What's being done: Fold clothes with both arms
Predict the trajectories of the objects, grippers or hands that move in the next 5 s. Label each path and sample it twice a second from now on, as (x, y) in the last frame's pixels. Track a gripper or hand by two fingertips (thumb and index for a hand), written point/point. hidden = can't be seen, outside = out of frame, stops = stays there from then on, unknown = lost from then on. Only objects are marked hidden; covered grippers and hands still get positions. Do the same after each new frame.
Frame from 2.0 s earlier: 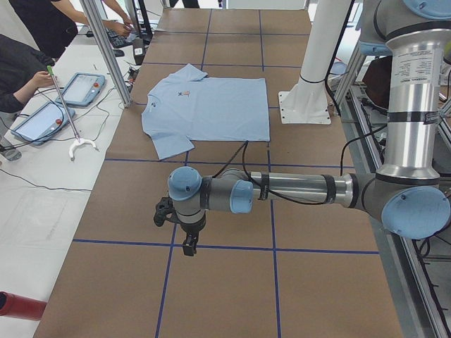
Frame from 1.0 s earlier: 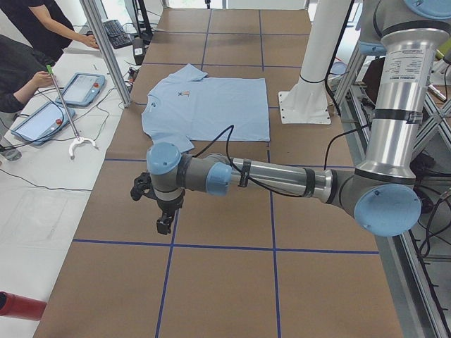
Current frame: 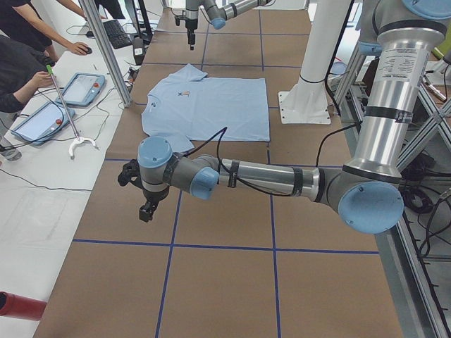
robot's left gripper: (150, 217)/(164, 196) (150, 219)/(164, 198) (150, 219)/(164, 199) (150, 219)/(164, 198) (150, 219)/(163, 198) (149, 218)/(163, 197) (149, 218)/(162, 197) (148, 218)/(162, 197) (147, 217)/(161, 196) (145, 196)/(155, 175) (156, 167)/(160, 150)
robot's right gripper: (193, 49)/(191, 43) (191, 63)/(190, 57) (189, 67)/(187, 60) (188, 68)/(187, 61) (189, 68)/(188, 63) (189, 67)/(189, 66) (186, 67)/(186, 67) (180, 81)/(180, 81) (177, 90)/(176, 86) (180, 88)/(180, 80) (195, 68)/(197, 61)

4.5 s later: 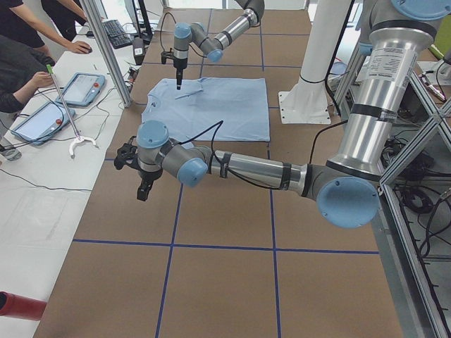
robot's left gripper: (146, 193)/(155, 173) (156, 166)/(160, 149) (158, 159)/(161, 145) (161, 160)/(163, 147) (161, 160)/(162, 153) (161, 158)/(162, 156) (161, 147)/(161, 147) (170, 124)/(170, 123) (174, 111)/(174, 110) (170, 116)/(170, 109) (181, 117)/(181, 103)
robot's right gripper: (181, 88)/(181, 79) (196, 68)/(198, 60) (201, 61)/(203, 54) (202, 62)/(204, 55) (202, 63)/(204, 55) (202, 63)/(204, 56) (202, 63)/(204, 56) (203, 64)/(205, 56) (203, 64)/(205, 57) (204, 65)/(205, 57) (208, 68)/(209, 60)

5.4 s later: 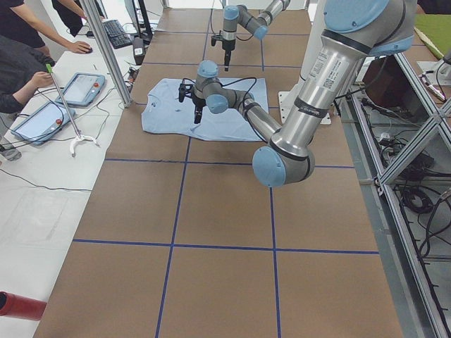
robot's left gripper: (194, 122)/(195, 108) (203, 125)/(205, 110) (205, 121)/(206, 106) (205, 119)/(207, 103) (205, 119)/(207, 104) (215, 127)/(215, 112) (250, 136)/(246, 122) (268, 143)/(262, 130) (269, 144)/(264, 133) (267, 142)/(265, 137) (268, 131)/(268, 130)
robot's right gripper: (224, 71)/(225, 64) (252, 78)/(253, 71) (261, 83)/(261, 75) (261, 84)/(261, 77) (261, 81)/(261, 81) (262, 78)/(262, 78) (262, 75)/(262, 75) stops

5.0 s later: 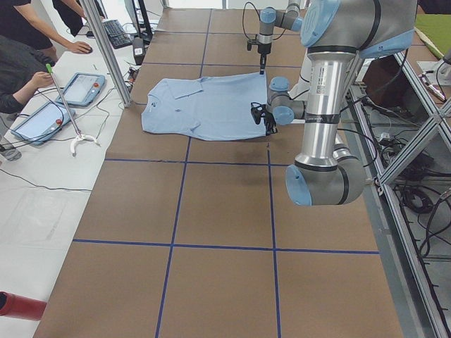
light blue t-shirt: (208, 107) (223, 100) (223, 100) (221, 101) (218, 101) (214, 102) (209, 103) (205, 103) stops
robot's left gripper: (268, 132)/(268, 132) (277, 119)/(277, 119) (292, 107)/(292, 107) (274, 103)/(274, 103) (243, 108)/(243, 108) (216, 111)/(216, 110) (192, 117)/(192, 117) (181, 123)/(181, 123) (176, 125)/(176, 125) (176, 123)/(176, 123) (176, 126)/(175, 116)
robot's right gripper: (262, 74)/(262, 73) (273, 60)/(273, 60) (283, 54)/(283, 54) (262, 54)/(262, 54) (230, 58)/(230, 58) (210, 59)/(210, 59) (195, 60)/(195, 60) (190, 65)/(190, 64) stops

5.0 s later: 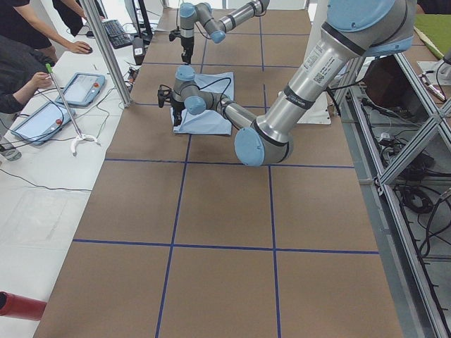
light blue t-shirt: (203, 104) (203, 104) (203, 104) (203, 104) (203, 104) (203, 104) (207, 102) (215, 99) (223, 96) (247, 88) (249, 89)
human hand on the left: (46, 73)/(50, 75) (13, 53)/(16, 51) outside outside outside outside outside outside outside outside outside
robot's left gripper: (176, 125)/(175, 117) (176, 125)/(175, 112) (176, 122)/(175, 108) (176, 122)/(175, 108) (176, 121)/(175, 107) (176, 120)/(175, 106) (176, 119)/(175, 105) (176, 119)/(175, 105) (176, 118)/(175, 104) (179, 118)/(178, 104) (206, 123)/(203, 109)
robot's right gripper: (188, 66)/(189, 64) (196, 70)/(200, 64) (221, 73)/(223, 67) (229, 76)/(231, 69) (230, 78)/(232, 70) (230, 78)/(232, 72) (232, 75)/(232, 75) (249, 73)/(249, 73) (279, 72)/(279, 72) (291, 72)/(290, 69) (269, 68)/(269, 63)

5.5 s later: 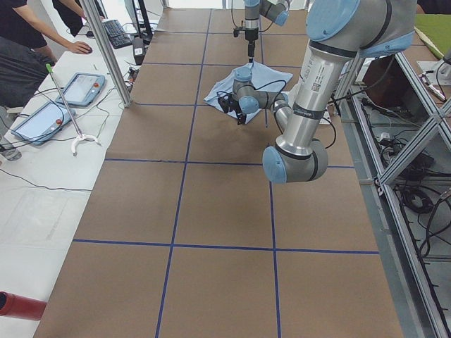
light blue t-shirt: (249, 91) (249, 91) (249, 91) (249, 91) (245, 92) (240, 94) (236, 95) (225, 100) (214, 105) (211, 106) (210, 106)
robot's left gripper: (242, 123)/(234, 112) (252, 123)/(244, 113) (251, 125)/(244, 115) (249, 124)/(244, 117) (246, 122)/(245, 121) (236, 122)/(235, 122) (214, 124)/(214, 124) (191, 124)/(191, 124) (173, 124)/(173, 124) (165, 116)/(165, 116) (156, 122)/(157, 114)

